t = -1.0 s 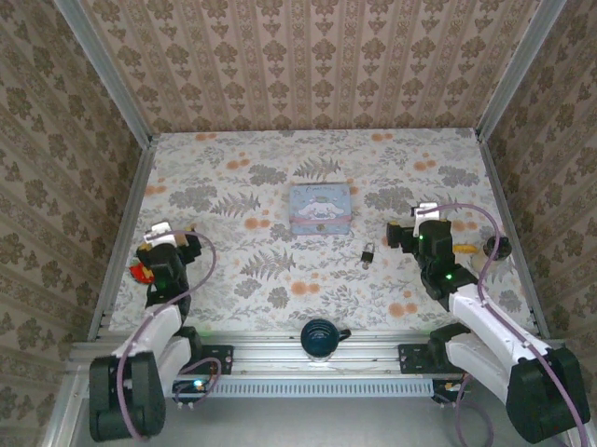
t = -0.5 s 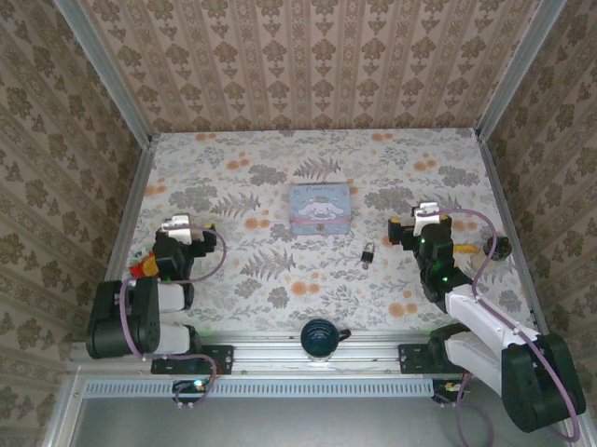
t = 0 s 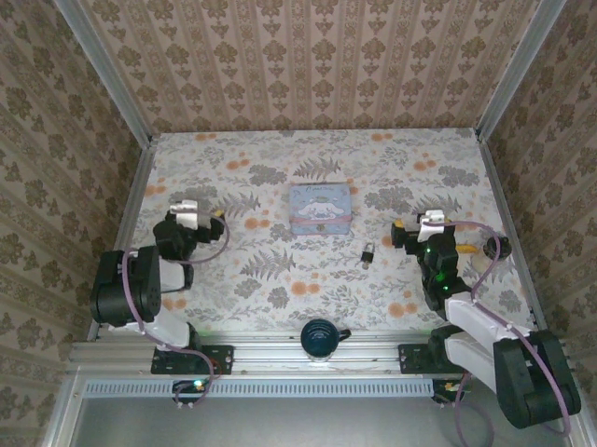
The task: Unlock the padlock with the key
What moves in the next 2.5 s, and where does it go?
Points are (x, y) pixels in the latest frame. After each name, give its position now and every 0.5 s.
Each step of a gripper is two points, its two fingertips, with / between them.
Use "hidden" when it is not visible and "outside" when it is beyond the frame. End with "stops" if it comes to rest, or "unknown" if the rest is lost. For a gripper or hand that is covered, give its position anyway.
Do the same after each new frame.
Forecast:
robot's right gripper: (401, 220)/(436, 219) (399, 218)/(433, 216) (398, 218)/(431, 217) (398, 201)/(429, 200) (397, 206)/(428, 205) (398, 206)/(429, 206)

